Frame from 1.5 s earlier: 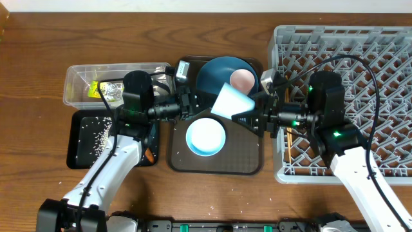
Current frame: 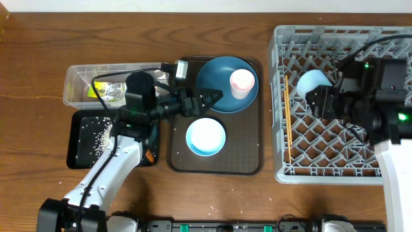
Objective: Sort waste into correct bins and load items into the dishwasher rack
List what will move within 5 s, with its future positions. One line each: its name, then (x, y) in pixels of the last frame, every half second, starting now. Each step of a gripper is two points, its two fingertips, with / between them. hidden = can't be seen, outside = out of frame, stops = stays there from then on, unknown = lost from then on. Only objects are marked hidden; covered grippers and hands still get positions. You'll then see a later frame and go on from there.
light blue cup: (315, 86) (306, 97) (298, 108) stops
left gripper: (223, 93)/(223, 95) (223, 93)/(223, 95) (223, 93)/(223, 95) (223, 93)/(223, 95) (223, 92)/(223, 94) (221, 86)/(221, 89) (226, 83)/(227, 89) (233, 82)/(234, 90) stops
right gripper: (306, 97)/(319, 84) (298, 105)/(306, 89) (289, 114)/(292, 94) (293, 115)/(295, 95) stops

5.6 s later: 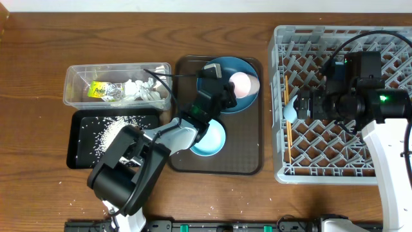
pale pink cup: (244, 85) (242, 81) (239, 91) (238, 101) (245, 99) (254, 98) (252, 101) (251, 104) (249, 105) (259, 111) (279, 121)
left gripper: (232, 84)/(235, 90) (230, 78)/(231, 82) (226, 86)/(226, 90) (224, 94)/(223, 98) (230, 93)/(229, 97) (238, 93)/(237, 97) (239, 94)/(238, 98) (238, 96)/(236, 100) (234, 104)/(233, 108) (230, 106)/(229, 110) (222, 103)/(222, 106)
right gripper: (295, 115)/(297, 95) (295, 115)/(297, 95) (288, 113)/(293, 97) (277, 113)/(286, 101) (258, 121)/(271, 110) (245, 127)/(263, 107) (245, 121)/(263, 101) (246, 118)/(263, 101) (247, 118)/(263, 102) (257, 121)/(272, 107) (277, 131)/(287, 115)

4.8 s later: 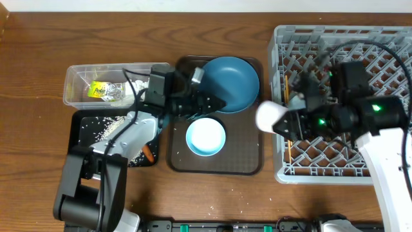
pale pink cup: (274, 118) (286, 126) (299, 134) (302, 140) (300, 144) stops
small light blue bowl: (206, 137) (206, 137) (206, 137) (206, 137) (206, 137) (206, 137) (207, 135) (209, 133) (212, 130) (217, 128) (223, 135)
left gripper: (226, 102)/(226, 105) (216, 105)/(216, 109) (206, 107)/(206, 112) (205, 109)/(205, 114) (203, 114)/(203, 118) (195, 123)/(194, 128) (195, 129)/(195, 136) (197, 128)/(198, 136) (199, 127)/(200, 136) (200, 128)/(201, 136) (206, 134)/(207, 141)
right gripper: (273, 128)/(284, 113) (284, 136)/(291, 119) (294, 144)/(298, 126) (295, 149)/(297, 129) (291, 151)/(294, 130) (291, 151)/(294, 130) (291, 151)/(293, 129) (291, 151)/(293, 127) (281, 143)/(285, 124) (258, 123)/(264, 119) (239, 133)/(244, 130)

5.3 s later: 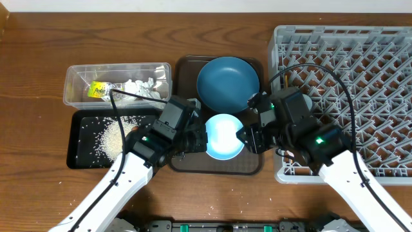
small light blue bowl: (224, 137) (225, 136) (265, 91) (305, 46) (326, 57) (330, 51) (336, 55) (325, 59) (317, 63) (312, 72) (306, 81)
left gripper: (207, 135)/(208, 142) (210, 135)/(210, 140) (219, 126)/(217, 135) (228, 117)/(223, 131) stops
right gripper: (236, 134)/(241, 131) (241, 130)/(245, 126) (275, 88)/(281, 86) (310, 47)/(317, 46) (333, 57)/(337, 52) (335, 52)/(340, 44) (341, 53)/(346, 45) (332, 59)/(335, 50) (318, 59)/(321, 50) (316, 59)/(320, 48) (313, 59)/(319, 46)

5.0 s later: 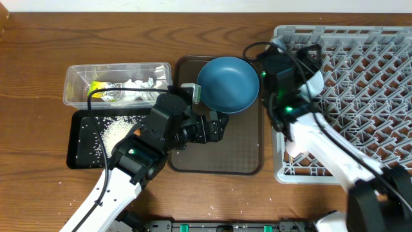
dark blue plate: (228, 84) (228, 84) (228, 84) (228, 85) (228, 85) (232, 88) (248, 87) (270, 81) (301, 77) (323, 82) (346, 84)
left gripper: (229, 117)/(224, 130) (229, 117)/(224, 130) (190, 96)/(193, 110) (151, 86)/(159, 106) (148, 86)/(158, 105) stops
right gripper: (313, 59)/(319, 46) (283, 82)/(290, 69) (245, 91)/(253, 84) (213, 102)/(220, 97) (206, 108)/(212, 101) (203, 111)/(209, 103) (223, 103)/(229, 96) (258, 88)/(262, 84) (297, 76)/(301, 73) (324, 77)/(327, 75) (348, 80)/(350, 77)

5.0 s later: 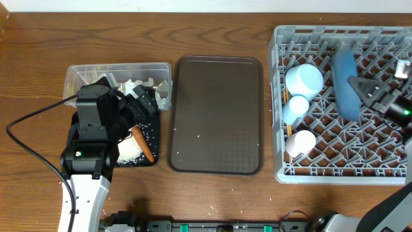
dark blue plate: (346, 84) (363, 90) (348, 86) (334, 86) (345, 95) (349, 104) (349, 108) stops
right gripper: (348, 80)/(350, 77) (365, 82)/(368, 80) (355, 77)/(358, 74) (347, 75)/(350, 72) (365, 84)/(369, 80) (387, 98)/(394, 87) (387, 99)/(396, 82) (373, 89)/(381, 69) (358, 79)/(365, 57) (344, 104)/(356, 74) (330, 129)/(347, 91)

